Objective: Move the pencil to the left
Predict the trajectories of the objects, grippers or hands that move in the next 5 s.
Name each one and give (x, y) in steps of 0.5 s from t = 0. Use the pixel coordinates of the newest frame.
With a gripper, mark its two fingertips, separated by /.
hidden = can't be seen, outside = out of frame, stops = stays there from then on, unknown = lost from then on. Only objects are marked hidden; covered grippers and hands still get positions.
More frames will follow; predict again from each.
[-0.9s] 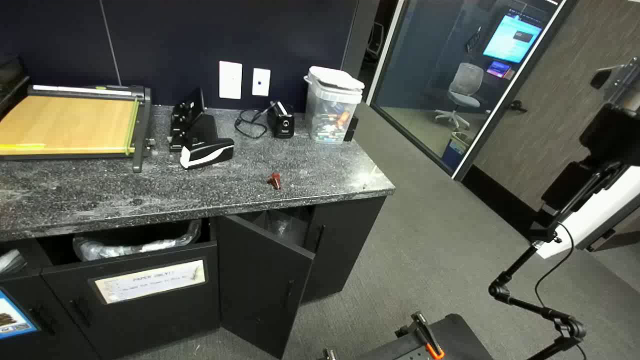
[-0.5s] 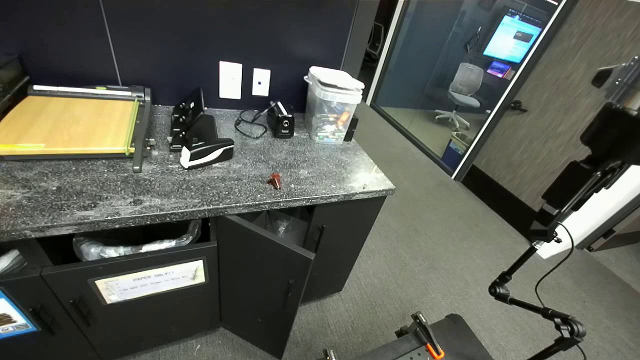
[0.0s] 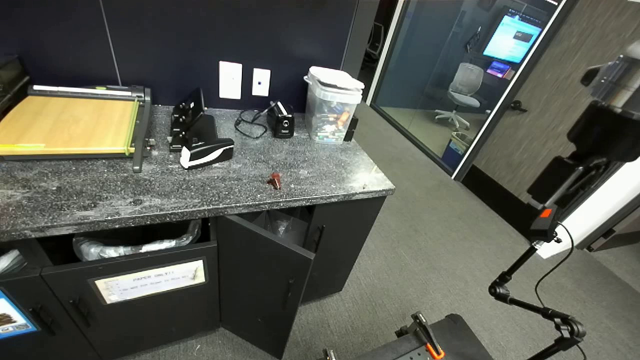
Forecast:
gripper: (562, 205)/(530, 216) (478, 160)/(445, 156) (437, 135)/(409, 121) (418, 136)/(392, 123) (406, 146)/(383, 133) (399, 156)/(377, 143) (392, 172)/(372, 158) (390, 185)/(370, 172) (390, 191)/(369, 178) stops

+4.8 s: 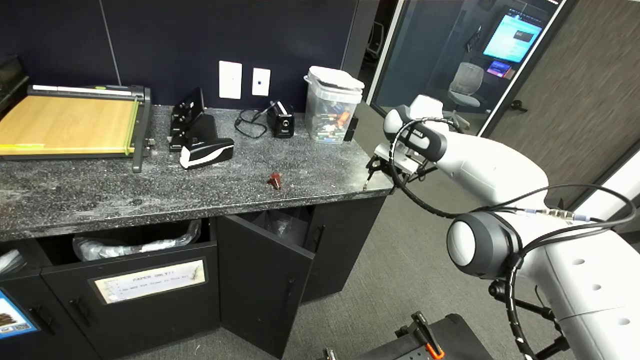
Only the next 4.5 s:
yellow pencil: (370, 176) (368, 177) (371, 177) (375, 176) (371, 176) (361, 177) (347, 179) stops
gripper: (389, 193)/(369, 181) (386, 193)/(365, 181) (380, 193)/(362, 182) (376, 191)/(369, 187) (371, 189)/(369, 188) (359, 186)/(357, 186) (348, 191)/(346, 191) (346, 193)/(343, 193) (353, 196)/(340, 198) (375, 201)/(349, 205)

